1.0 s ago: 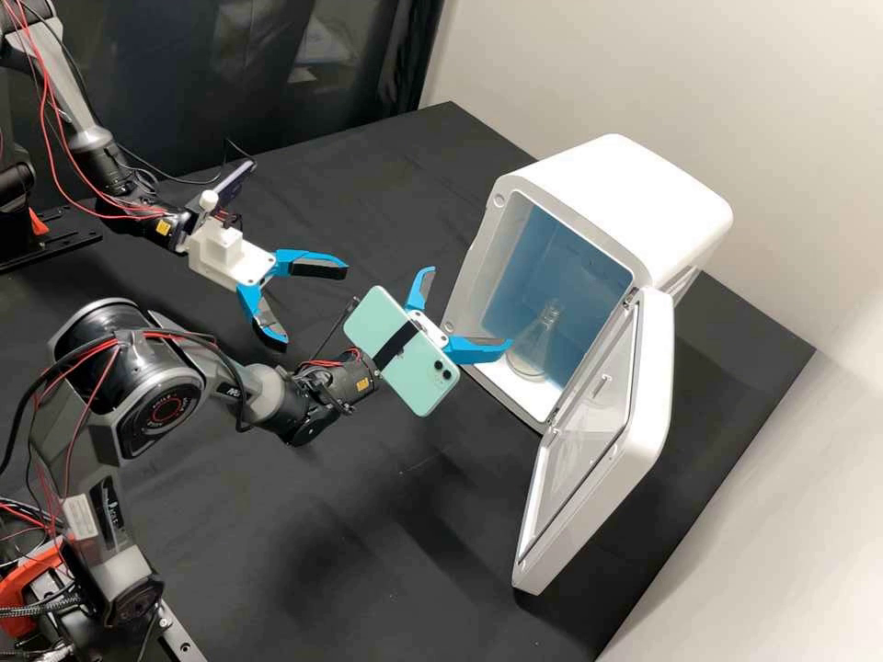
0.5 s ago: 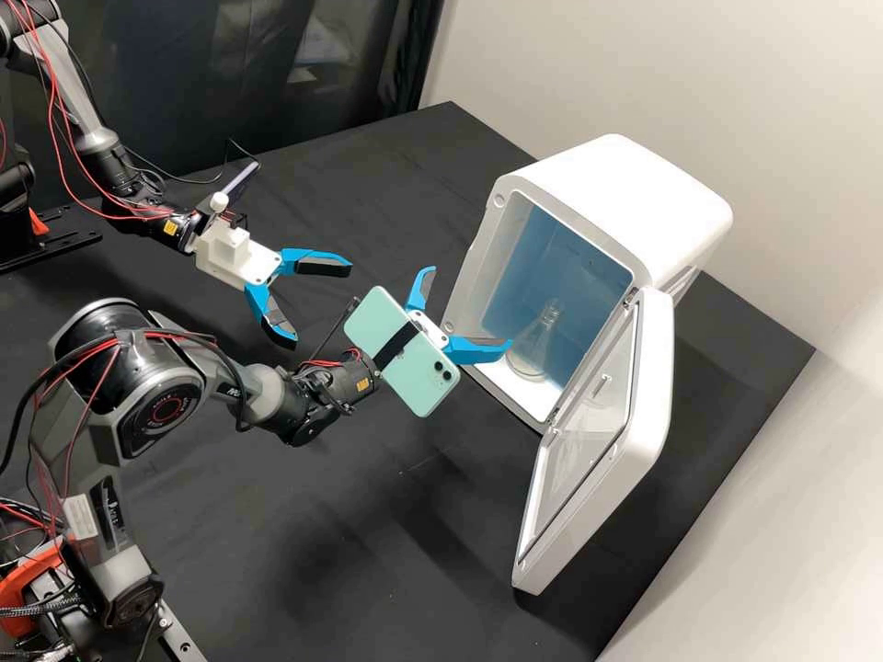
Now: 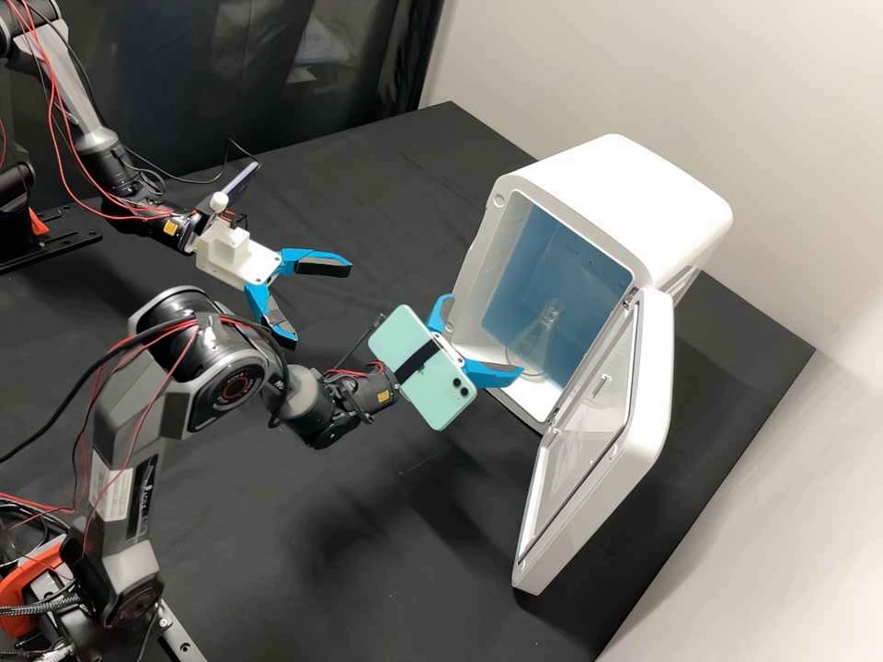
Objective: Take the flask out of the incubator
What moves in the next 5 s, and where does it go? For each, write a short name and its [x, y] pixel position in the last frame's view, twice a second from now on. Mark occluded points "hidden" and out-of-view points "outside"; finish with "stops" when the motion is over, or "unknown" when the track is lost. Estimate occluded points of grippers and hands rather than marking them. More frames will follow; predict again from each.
robot's right gripper: [441, 346] [468, 354] [465, 334] [471, 326] [470, 341] [481, 346] [482, 344] [482, 344] [480, 346] [495, 332] [506, 328]

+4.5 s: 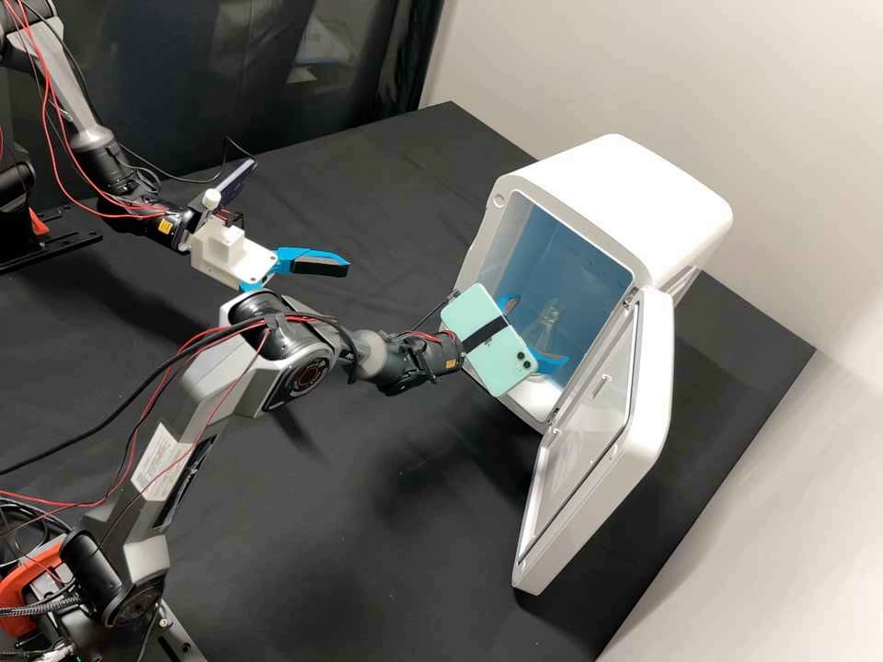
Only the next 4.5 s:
robot's right gripper: [493, 332] [505, 328] [507, 332] [502, 337] [502, 336] [500, 338] [501, 337] [502, 334] [515, 324] [498, 334]

